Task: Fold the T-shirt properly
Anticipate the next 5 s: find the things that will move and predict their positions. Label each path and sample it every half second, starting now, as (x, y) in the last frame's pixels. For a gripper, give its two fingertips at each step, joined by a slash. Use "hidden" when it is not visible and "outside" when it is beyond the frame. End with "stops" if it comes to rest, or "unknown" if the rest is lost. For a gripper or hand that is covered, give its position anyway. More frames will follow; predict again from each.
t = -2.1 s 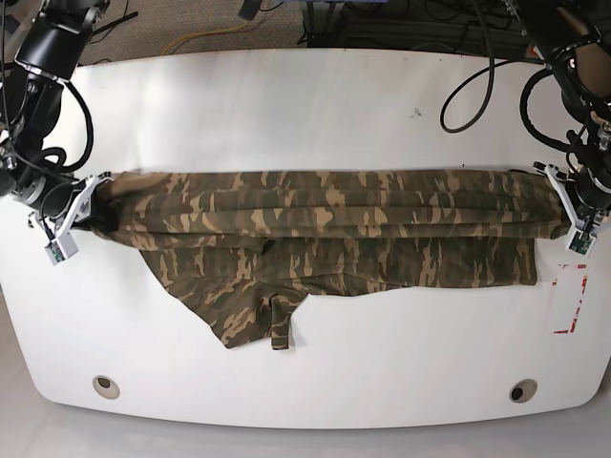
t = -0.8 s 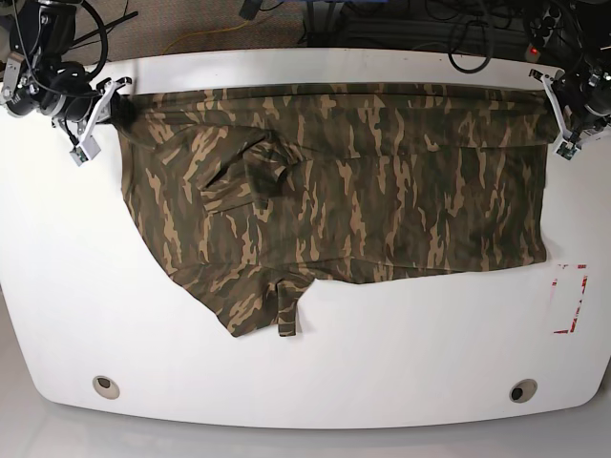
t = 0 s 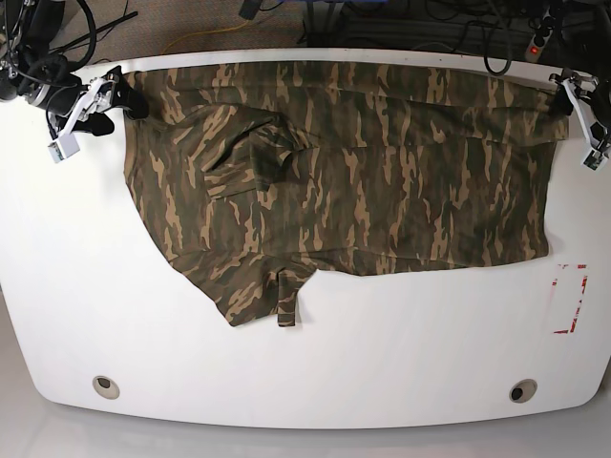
robot's left gripper: (582, 142)/(550, 122) (558, 135)/(529, 114) (568, 125)/(546, 113) (535, 129)/(508, 102) (537, 122)/(510, 95) (541, 111)/(515, 85) (542, 111)/(516, 85) (542, 111)/(516, 85) (541, 117)/(515, 91) stops
robot's right gripper: (142, 118)/(112, 130) (142, 119)/(113, 131) (142, 118)/(112, 130) (144, 127)/(114, 138) (206, 157)/(181, 168) (225, 187)/(193, 199) (229, 189)/(200, 197) (232, 188)/(222, 191) (215, 216)/(214, 217) (219, 249)/(215, 250) (192, 259)/(163, 265)

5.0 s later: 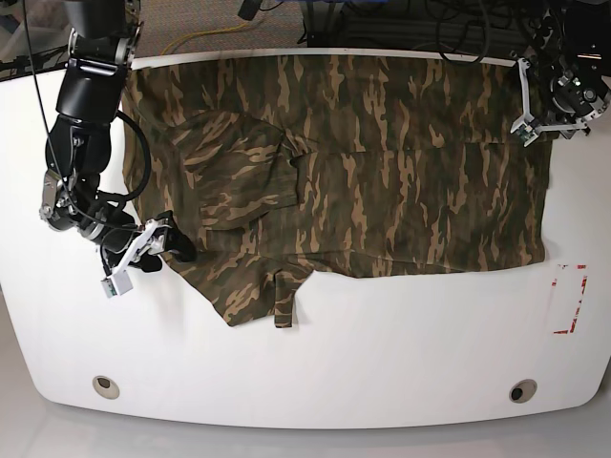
camouflage T-shirt: (326, 174) (326, 174) (326, 174) (332, 173) (332, 173) (334, 183) (335, 193) (336, 194) (332, 161) (323, 139) (326, 135)
robot's left gripper: (541, 119)/(515, 93) (547, 165)/(517, 140) (601, 225)/(565, 210) (594, 253)/(552, 247) (567, 250)/(526, 257) (528, 260)/(509, 263) (530, 289)/(528, 289) (533, 281)/(532, 280) (538, 218)/(536, 218) (540, 154)/(536, 152) (562, 167)/(523, 146)
robot's right gripper: (192, 259)/(163, 265) (167, 271)/(139, 269) (216, 281)/(188, 279) (219, 278)/(212, 277) (219, 275)/(213, 274) (214, 274)/(213, 274) (200, 299)/(199, 299) (164, 308)/(163, 308) (155, 229)/(154, 230) (164, 143)/(159, 144) (162, 152)/(132, 158)

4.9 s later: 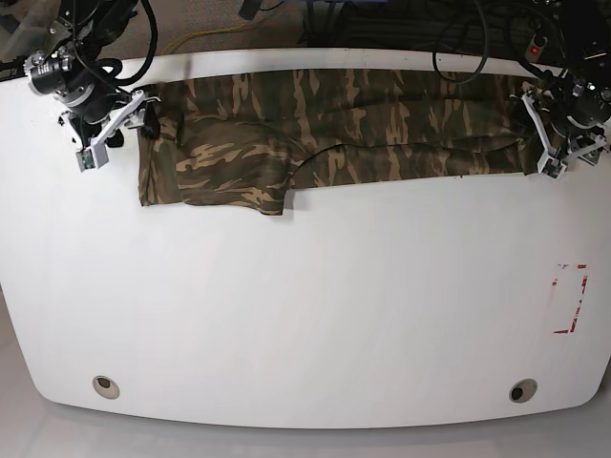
camouflage T-shirt: (327, 133) (325, 144) (323, 155) (321, 160) (321, 161) (322, 161) (325, 162) stops
robot's left gripper: (559, 157)/(521, 137) (546, 157)/(518, 143) (546, 143)/(520, 131) (560, 192)/(531, 179) (552, 225)/(511, 212) (522, 201)/(491, 193) (516, 201)/(513, 200) (565, 188)/(562, 187) (571, 177)/(545, 170) (573, 160)/(540, 159) (553, 173)/(523, 176)
robot's right gripper: (151, 137)/(120, 141) (218, 161)/(199, 168) (196, 186)/(182, 189) (164, 209)/(150, 210) (173, 207)/(158, 209) (177, 206)/(163, 207) (178, 206)/(164, 208) (179, 206)/(165, 208) (178, 217)/(147, 225) (203, 181)/(174, 189) (202, 173)/(174, 179)

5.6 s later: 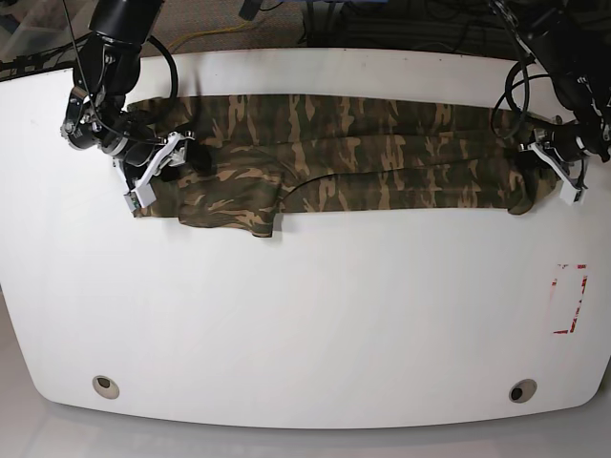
camouflage T-shirt: (328, 157) (313, 159) (294, 159) stops
robot's left gripper: (526, 168)/(523, 168) (503, 187)/(500, 186) (406, 199)/(402, 196) (375, 188)/(351, 162) (375, 217)/(346, 185) (403, 201)/(386, 185) (331, 215)/(319, 194) (427, 241)/(409, 224) (418, 194)/(403, 178) (333, 204)/(322, 184) (378, 238)/(365, 217)

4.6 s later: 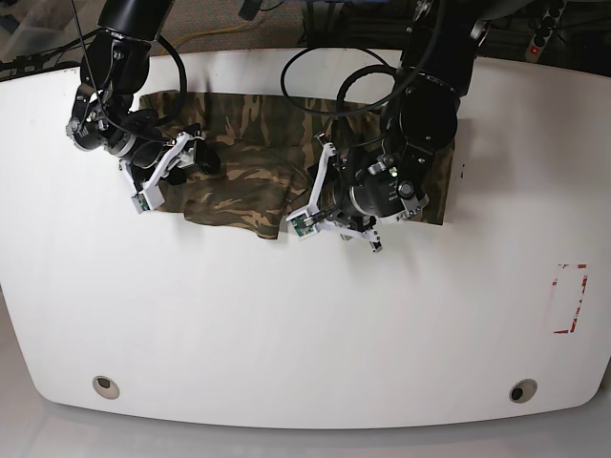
camouflage T-shirt: (292, 159) (292, 159) (287, 159) (272, 160) (271, 160) (269, 159) (268, 158) (268, 156) (271, 154) (275, 154) (276, 154)
robot's left gripper: (323, 214)/(312, 193) (395, 229)/(383, 208) (377, 201)/(365, 182) (308, 212)/(299, 191) (277, 248)/(266, 224) (386, 212)/(372, 194) (401, 186)/(386, 170) (402, 182)/(387, 166) (411, 175)/(396, 160) stops
robot's right gripper: (214, 173)/(185, 180) (214, 173)/(186, 180) (214, 173)/(185, 180) (214, 173)/(185, 180) (214, 173)/(185, 180) (207, 179)/(177, 187) (126, 186)/(91, 178) (139, 170)/(106, 160) (169, 170)/(133, 163) (154, 197)/(114, 196) (189, 200)/(152, 197)

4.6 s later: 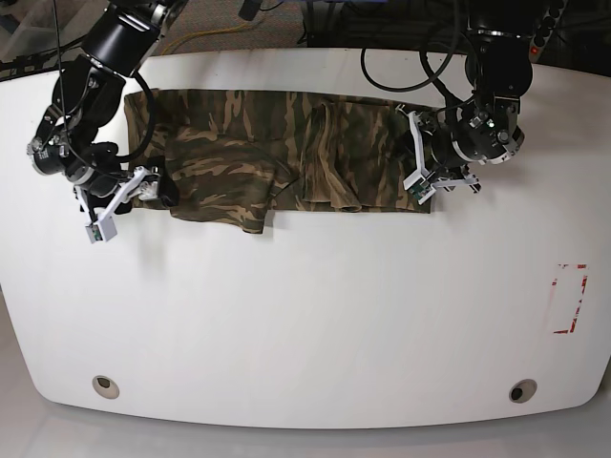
camouflage T-shirt: (276, 154) (276, 154) (276, 154) (276, 154) (276, 153) (277, 153) (277, 153) (277, 153) (277, 152) (280, 163) (284, 176)
robot's left gripper: (414, 175)/(399, 160) (413, 172)/(398, 157) (413, 170)/(398, 155) (413, 170)/(398, 155) (413, 170)/(398, 155) (413, 169)/(398, 155) (413, 169)/(398, 155) (414, 169)/(399, 154) (414, 169)/(399, 154) (413, 170)/(398, 155) (375, 190)/(360, 177)
robot's right gripper: (163, 199)/(122, 201) (191, 204)/(154, 202) (213, 213)/(180, 214) (193, 214)/(192, 214) (178, 190)/(177, 190) (168, 153)/(167, 153) (134, 143)/(104, 140) (130, 167)/(107, 155) (194, 155)/(168, 152) (180, 160)/(177, 161) (222, 181)/(219, 184)

